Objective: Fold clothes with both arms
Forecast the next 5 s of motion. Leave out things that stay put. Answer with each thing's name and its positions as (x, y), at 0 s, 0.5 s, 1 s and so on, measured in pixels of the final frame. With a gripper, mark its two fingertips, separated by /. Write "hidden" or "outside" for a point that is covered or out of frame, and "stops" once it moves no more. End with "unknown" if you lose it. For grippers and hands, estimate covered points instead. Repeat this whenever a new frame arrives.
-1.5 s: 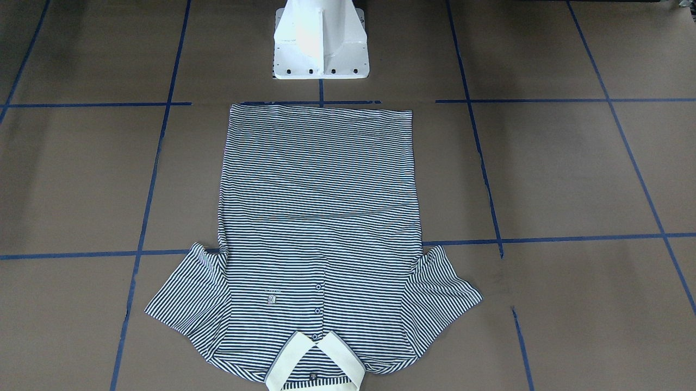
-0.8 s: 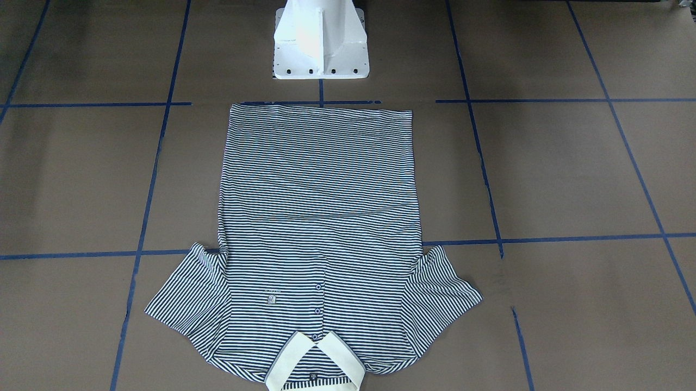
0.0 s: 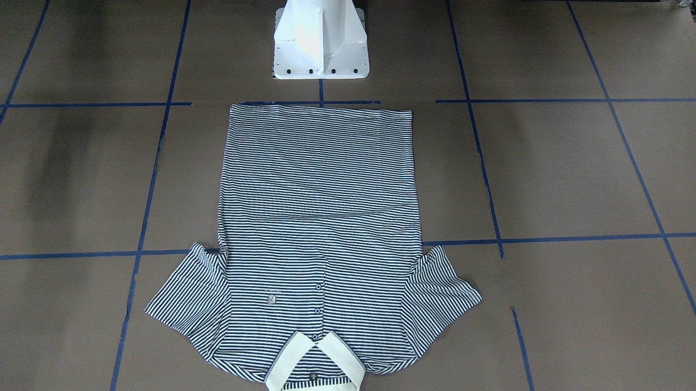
robot's left gripper: outside (692, 249)/(642, 230) (673, 262)/(622, 244) (665, 262)/(614, 246) stops
robot's right gripper: outside (91, 298)/(40, 307) (148, 316)/(101, 324) (166, 311)/(122, 317) (170, 312)/(132, 317) (163, 315)/(153, 316) (163, 315)/(161, 315) (180, 313)/(178, 313) (232, 277)/(231, 277) (264, 297)/(263, 297) (271, 312)/(270, 313)

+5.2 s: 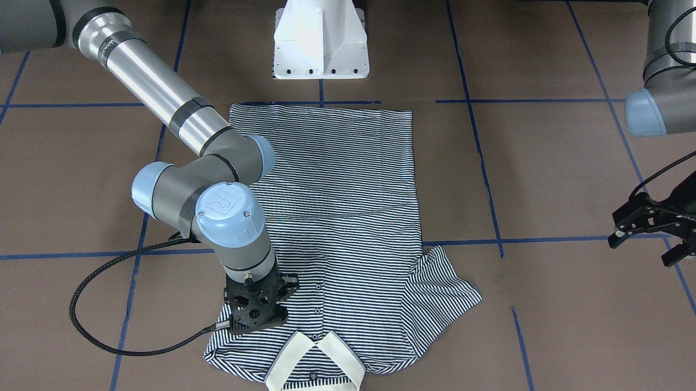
robot's left gripper: (661, 262)/(611, 245) (590, 267)/(543, 252) (499, 274)/(458, 274) (492, 283)/(455, 291) (490, 291)/(454, 301) (488, 295)/(459, 303) (474, 301)/(469, 302) (455, 297)/(454, 297) (407, 291)/(406, 292) (369, 304)/(368, 304) (367, 306)/(356, 310)
robot's right gripper: (274, 313)/(269, 314) (292, 304)/(251, 312) (252, 255)/(204, 260) (237, 230)/(189, 234) stops

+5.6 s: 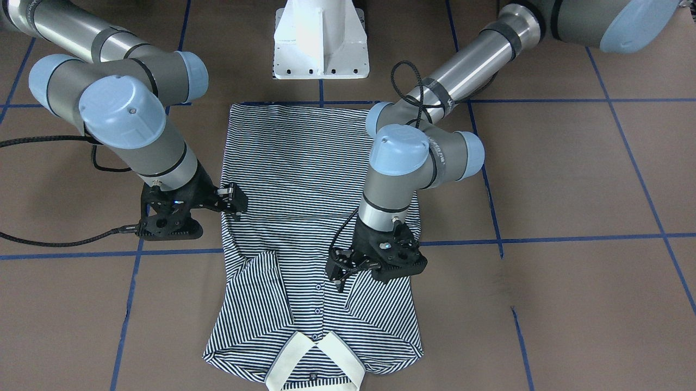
robot's left gripper: (387, 273)/(346, 279) (433, 211)/(390, 210) (443, 192)/(400, 188) (441, 190)/(398, 186) (441, 189)/(398, 185) (441, 188)/(397, 184) (441, 188)/(397, 184) (441, 188)/(398, 184) (427, 157)/(392, 161) (419, 122)/(391, 133) (415, 112)/(388, 124)
robot's right gripper: (241, 213)/(195, 214) (249, 160)/(210, 157) (259, 127)/(225, 122) (253, 122)/(221, 115) (251, 119)/(218, 112) (249, 118)/(223, 112) (239, 114)/(236, 114) (241, 111)/(240, 110) stops

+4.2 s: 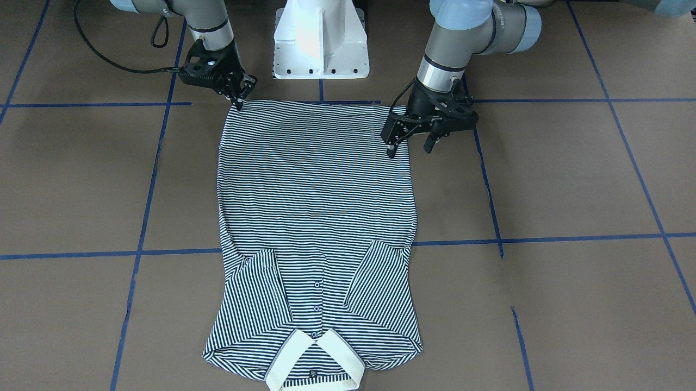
striped polo shirt: (316, 244) (316, 244) (316, 244) (316, 244) (316, 244) (316, 244) (316, 243) (316, 220) (317, 163) (318, 170) (320, 185)
robot's left gripper: (422, 141)/(390, 148) (416, 116)/(389, 127) (415, 111)/(389, 123) (415, 108)/(389, 120) (409, 109)/(390, 118) (397, 112)/(397, 112) (394, 104)/(394, 104) (389, 70)/(389, 70) (387, 11)/(387, 11) (391, 25)/(390, 25) (409, 92)/(408, 92)
robot's right gripper: (240, 110)/(239, 110) (241, 109)/(240, 109) (242, 109)/(241, 109) (241, 110)/(240, 110) (240, 111)/(239, 110) (239, 111)/(238, 111) (239, 107)/(238, 107) (234, 78)/(233, 78) (233, 26)/(232, 26) (232, 58)/(230, 58) (220, 138)/(219, 138)

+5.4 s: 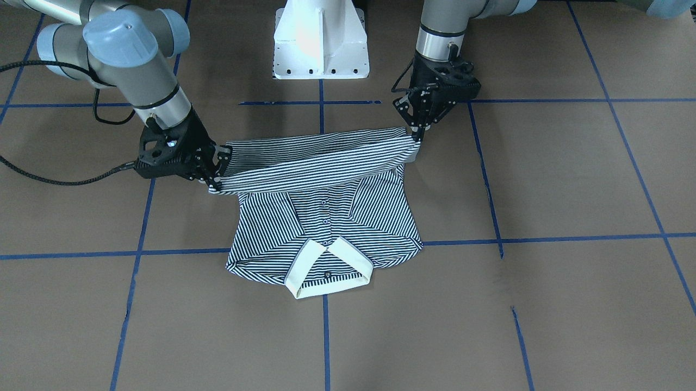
striped polo shirt: (322, 205) (323, 211) (324, 217) stops
robot's left gripper: (422, 151)/(421, 151) (430, 179)/(429, 179) (433, 209)/(433, 209) (442, 232)/(441, 232) (446, 239)/(445, 239) (447, 241)/(446, 241) (443, 240)/(442, 241) (456, 234)/(427, 242) (456, 229)/(420, 238) (451, 228)/(414, 235) (447, 225)/(410, 232)
robot's right gripper: (219, 206)/(217, 206) (223, 255)/(222, 255) (221, 271)/(219, 271) (223, 271)/(221, 271) (224, 270)/(223, 271) (225, 270)/(223, 270) (226, 269)/(225, 270) (237, 267)/(211, 270) (251, 232)/(209, 235) (254, 179)/(217, 177) (249, 173)/(213, 169)

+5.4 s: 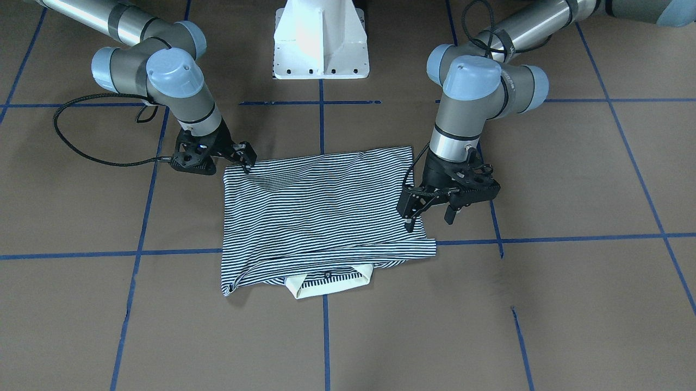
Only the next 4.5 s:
striped polo shirt: (322, 219) (322, 219) (322, 219) (308, 203) (280, 169) (270, 150) stops
robot's left gripper: (446, 223)/(409, 230) (447, 223)/(410, 230) (447, 223)/(411, 230) (444, 222)/(407, 229) (442, 221)/(405, 227) (440, 219)/(403, 225) (424, 187)/(387, 192) (393, 133)/(362, 144) (377, 112)/(350, 125) (379, 116)/(352, 129)
robot's right gripper: (248, 174)/(213, 169) (246, 174)/(220, 171) (238, 171)/(237, 171) (227, 157)/(226, 157) (215, 101)/(214, 101) (225, 66)/(218, 66) (230, 80)/(199, 76) (231, 86)/(195, 87) (231, 91)/(194, 93) (230, 93)/(193, 95)

